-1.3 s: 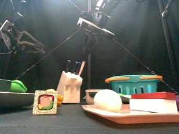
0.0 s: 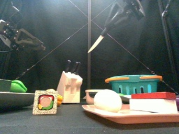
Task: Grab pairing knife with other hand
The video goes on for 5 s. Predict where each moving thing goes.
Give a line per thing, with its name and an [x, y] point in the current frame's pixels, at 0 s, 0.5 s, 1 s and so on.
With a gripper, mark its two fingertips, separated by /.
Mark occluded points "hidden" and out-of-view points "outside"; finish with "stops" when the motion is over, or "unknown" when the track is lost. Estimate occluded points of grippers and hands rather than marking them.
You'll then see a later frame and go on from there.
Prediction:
paring knife with black handle: [99, 39] [101, 38] [100, 37] [101, 46] [98, 53] [95, 52] [94, 49] stops
left gripper: [43, 44]/[45, 49] [43, 32]/[47, 38] [48, 29]/[53, 36] [56, 37]/[59, 43] [60, 40]/[63, 46] [64, 43]/[67, 49] [70, 46]/[72, 52] [76, 51]/[76, 55] [81, 56]/[81, 59] [84, 59]/[83, 61] [83, 60]/[82, 62]
right gripper: [105, 28]/[107, 30] [111, 27]/[113, 30] [111, 27]/[113, 30] [111, 35]/[113, 39] [108, 42]/[110, 45] [106, 41]/[108, 44] [105, 38]/[107, 41] [105, 38]/[107, 41] [105, 37]/[107, 40] [105, 31]/[108, 38] [106, 18]/[109, 32]

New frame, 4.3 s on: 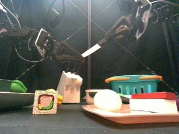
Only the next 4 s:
paring knife with black handle: [94, 49] [94, 49] [94, 50] [94, 51] [93, 52] [93, 53] [93, 53] [93, 52] [94, 50]
left gripper: [84, 58]/[84, 61] [83, 60]/[83, 62] [83, 61]/[82, 63] [82, 62]/[81, 64] [81, 63]/[80, 65] [81, 64]/[80, 65] [81, 64]/[80, 65] [81, 63]/[80, 64] [81, 62]/[81, 64]
right gripper: [105, 37]/[107, 40] [105, 24]/[108, 35] [106, 12]/[110, 30] [107, 3]/[112, 25] [110, 8]/[115, 26] [117, 13]/[122, 27] [122, 26]/[126, 38] [117, 40]/[118, 49] [113, 39]/[112, 48]

